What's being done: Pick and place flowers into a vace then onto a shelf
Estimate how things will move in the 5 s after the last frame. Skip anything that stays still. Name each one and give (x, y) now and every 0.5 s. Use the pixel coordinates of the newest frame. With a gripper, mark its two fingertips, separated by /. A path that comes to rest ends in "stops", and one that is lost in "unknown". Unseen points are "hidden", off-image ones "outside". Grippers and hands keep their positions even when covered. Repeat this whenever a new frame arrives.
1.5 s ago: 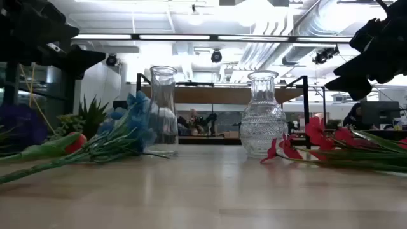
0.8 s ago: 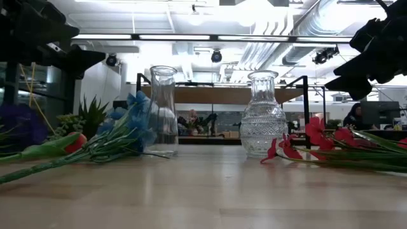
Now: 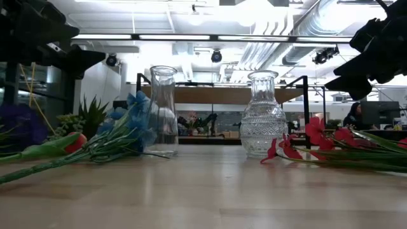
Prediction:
robot's left gripper: (104, 57)/(74, 31) (105, 58)/(76, 32) (105, 65)/(85, 25) (108, 64)/(100, 22) (105, 25)/outside (99, 5)/outside outside outside outside outside outside
robot's right gripper: (334, 83)/(324, 95) (334, 83)/(324, 95) (334, 83)/(324, 95) (325, 43)/(314, 60) outside outside outside outside outside outside outside

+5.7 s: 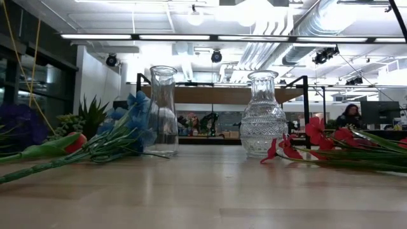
blue flower bunch: (111, 137) (111, 137) (111, 137) (111, 137) (111, 137) (111, 137) (111, 137) (103, 139) (73, 132) (68, 104) (70, 70)
robot's right gripper: outside outside outside/(125, 31) (69, 71)/(125, 100) (58, 123)/(114, 144) (74, 140)/(122, 155) (84, 164)/(130, 174) (95, 165)/(119, 170) (74, 155)/(77, 156) (80, 129)/(81, 130) (85, 105)/(87, 106)

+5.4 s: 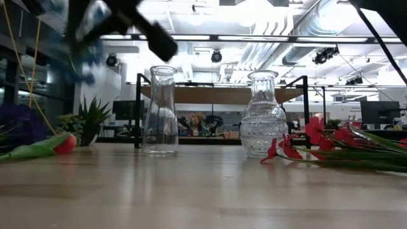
robot's right gripper: (74, 62)/(75, 62) outside outside outside outside outside outside outside outside outside outside

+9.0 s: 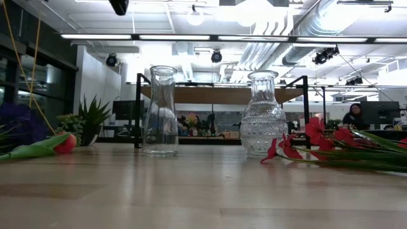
robot's right gripper: outside outside outside outside outside outside outside outside outside outside (222, 11)/(228, 19)

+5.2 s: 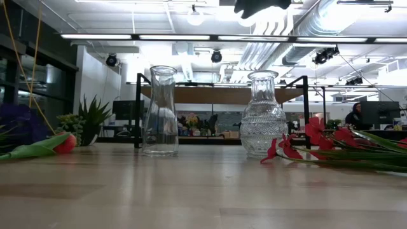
blue flower bunch: hidden hidden hidden (164, 6) (150, 6) (142, 8) (148, 11) (157, 14) (166, 17) (168, 21) (169, 25)
robot's left gripper: outside outside outside outside outside outside outside outside (169, 9)/(170, 7) (170, 20)/(171, 18) (171, 36)/(172, 34)
robot's right gripper: (235, 21)/(241, 27) (239, 29)/(243, 32) (247, 39)/(250, 40) (273, 51)/(275, 48) (287, 53)/(290, 50) (281, 52)/(285, 50) stops

